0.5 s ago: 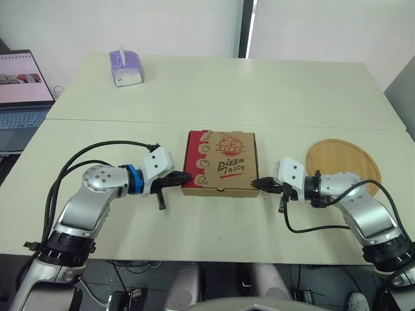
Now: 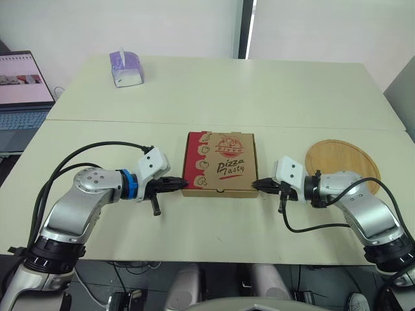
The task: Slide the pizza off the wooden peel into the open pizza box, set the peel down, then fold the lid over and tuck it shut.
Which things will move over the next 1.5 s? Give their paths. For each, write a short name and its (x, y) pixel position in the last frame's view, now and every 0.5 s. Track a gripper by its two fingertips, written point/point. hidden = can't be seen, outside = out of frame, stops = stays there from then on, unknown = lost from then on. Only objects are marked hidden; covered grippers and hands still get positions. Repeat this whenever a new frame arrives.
left gripper: (187, 181)/(188, 184) (185, 176)/(187, 179) (141, 158)/(153, 172) (105, 144)/(126, 167)
right gripper: (252, 183)/(252, 185) (259, 172)/(258, 183) (289, 160)/(283, 181) (313, 150)/(303, 179)

